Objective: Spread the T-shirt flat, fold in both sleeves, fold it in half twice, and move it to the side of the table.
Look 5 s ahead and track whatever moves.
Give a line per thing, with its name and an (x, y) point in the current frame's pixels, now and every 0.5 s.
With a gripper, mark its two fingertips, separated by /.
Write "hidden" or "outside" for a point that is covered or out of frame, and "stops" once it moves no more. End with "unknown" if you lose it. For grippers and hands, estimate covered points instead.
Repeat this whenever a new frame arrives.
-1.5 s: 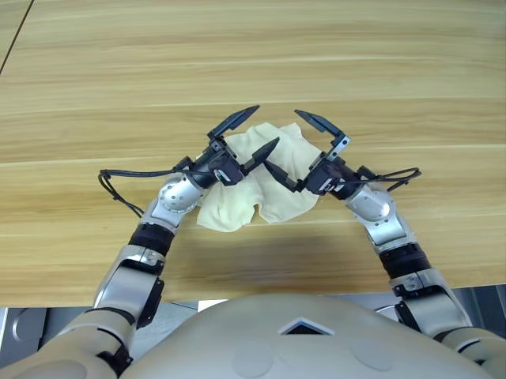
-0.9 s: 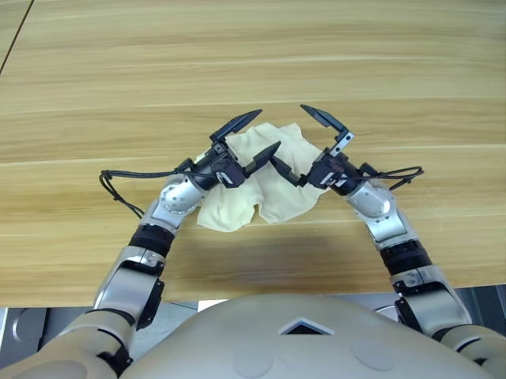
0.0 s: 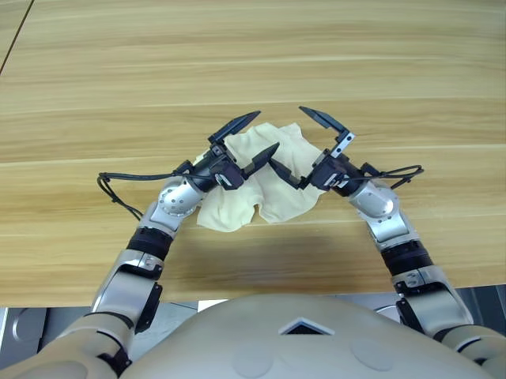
left gripper: (261, 111)/(279, 143) (241, 126)/(255, 157) (221, 141)/(231, 171) (204, 153)/(208, 182) (202, 163)/(199, 188) (187, 166)/(181, 190) (158, 145)/(159, 173) (161, 128)/(170, 162) (195, 201)/(193, 229) (189, 197)/(188, 221) (182, 199)/(179, 209)
right gripper: (299, 107)/(268, 158) (302, 115)/(282, 161) (305, 124)/(297, 164) (308, 132)/(309, 167) (310, 136)/(311, 170) (319, 134)/(318, 170) (340, 121)/(330, 160) (356, 107)/(336, 152) (323, 172)/(319, 216) (314, 182)/(315, 220) (322, 189)/(323, 207)

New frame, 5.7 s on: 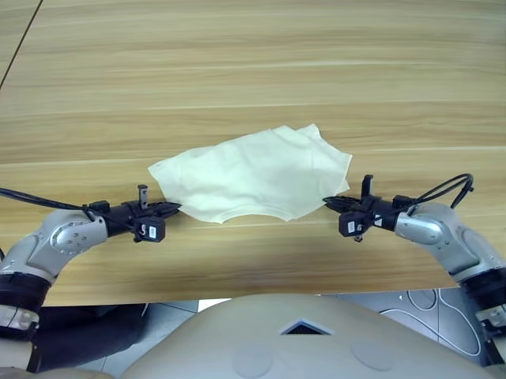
pale yellow T-shirt: (255, 176) (263, 208) (270, 190) hidden (272, 137) (268, 157) (266, 169) stops
left gripper: (182, 205)/(180, 209) (171, 188)/(169, 194) (162, 174)/(160, 182) outside (190, 172)/(188, 177) (198, 222)/(196, 227) (196, 236)/(193, 242) (182, 210)/(185, 229) (168, 182)/(177, 215) (155, 169)/(168, 208) (159, 169)/(164, 208)
right gripper: (323, 199)/(325, 205) (357, 186)/(361, 194) (384, 176)/(390, 186) outside (342, 174)/(345, 180) (345, 212)/(348, 217) (344, 241)/(344, 251) (353, 203)/(345, 228) (367, 160)/(350, 199) (386, 146)/(360, 189) (396, 132)/(361, 179)

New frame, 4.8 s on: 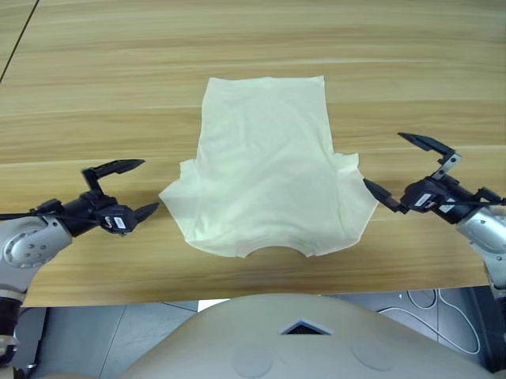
left gripper: (145, 161)/(159, 203) (180, 182)/(172, 216) (164, 171)/(157, 203) (168, 188)/(164, 204) (165, 189)/(163, 196) (176, 184)/(173, 189) (201, 174)/(198, 180) (227, 177)/(224, 182) (236, 181)/(235, 193) (240, 170)/(237, 196) (241, 157)/(237, 195)
right gripper: (398, 133)/(364, 179) (394, 132)/(357, 179) (391, 134)/(356, 181) (391, 134)/(356, 181) (388, 137)/(354, 183) (387, 137)/(354, 184) (385, 140)/(352, 186) (380, 141)/(348, 186) (379, 141)/(347, 186) (414, 150)/(389, 190) (384, 173)/(373, 210)

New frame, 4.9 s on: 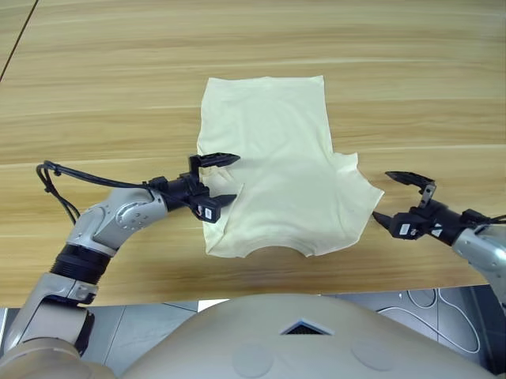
left gripper: (240, 157)/(237, 195) (241, 156)/(238, 193) (242, 155)/(240, 193) (244, 155)/(241, 193) (244, 155)/(242, 192) (245, 154)/(243, 192) (246, 154)/(245, 192) (249, 151)/(250, 192) (202, 181)/(202, 223) (198, 201)/(195, 236) (206, 216)/(202, 243)
right gripper: (385, 173)/(372, 212) (379, 173)/(375, 202) (376, 189)/(377, 197) (370, 190)/(375, 197) (346, 186)/(352, 194) (311, 188)/(317, 195) (298, 191)/(304, 198) (290, 191)/(293, 205) (354, 190)/(352, 223) (357, 202)/(357, 231) (342, 217)/(343, 236)

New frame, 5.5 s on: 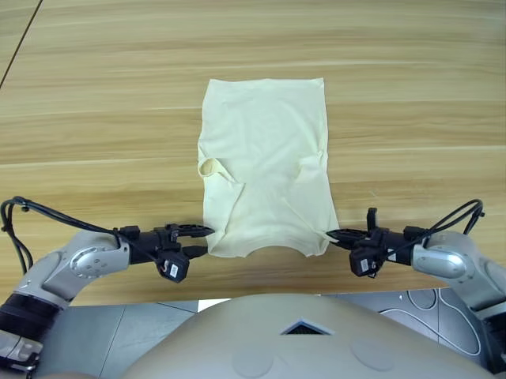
pale yellow T-shirt: (266, 167) (266, 167) (267, 172) (267, 175) (267, 177) (267, 180) (263, 173) (259, 164) (257, 159) (256, 166) (254, 181)
left gripper: (215, 231)/(209, 249) (213, 239)/(210, 246) (212, 236)/(208, 241) (207, 207)/(205, 212) (201, 172)/(201, 177) (196, 137)/(197, 141) (188, 114)/(193, 117) (180, 94)/(190, 95) (191, 98)/(203, 104) (217, 126)/(228, 142) (225, 135)/(233, 151)
right gripper: (326, 233)/(330, 241) (324, 233)/(328, 240) (328, 237)/(333, 245) (332, 212)/(336, 220) (335, 179)/(337, 187) (338, 147)/(339, 154) (335, 124)/(326, 140) (330, 104)/(310, 131) (317, 113)/(296, 150) (300, 151)/(288, 193) (293, 169)/(286, 210)

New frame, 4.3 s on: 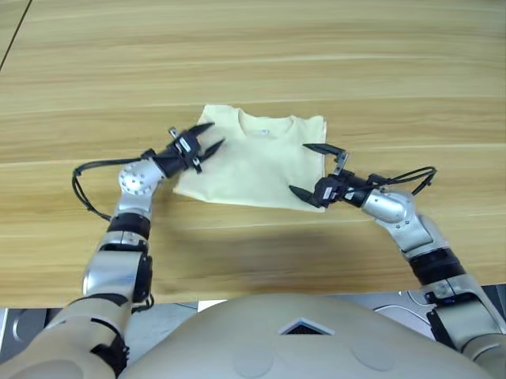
pale yellow T-shirt: (257, 160) (255, 175) (252, 190) (251, 190) (258, 198) (259, 196) (260, 195) (264, 219) (265, 226) (256, 211) (266, 186)
left gripper: (214, 122)/(225, 138) (222, 131)/(231, 147) (229, 141)/(236, 156) (222, 141)/(232, 157) (205, 135)/(216, 148) (177, 104)/(190, 114) (150, 73)/(165, 81) (143, 66)/(158, 73) (148, 65)/(164, 72) (155, 67)/(171, 73) (161, 70)/(176, 76)
right gripper: (303, 144)/(289, 186) (296, 162)/(287, 203) (289, 179)/(285, 220) (289, 177)/(285, 218) (300, 187)/(294, 231) (303, 189)/(299, 231) (307, 191)/(304, 231) (273, 149)/(264, 198) (219, 178)/(225, 224) (195, 159)/(197, 201) (234, 108)/(219, 152)

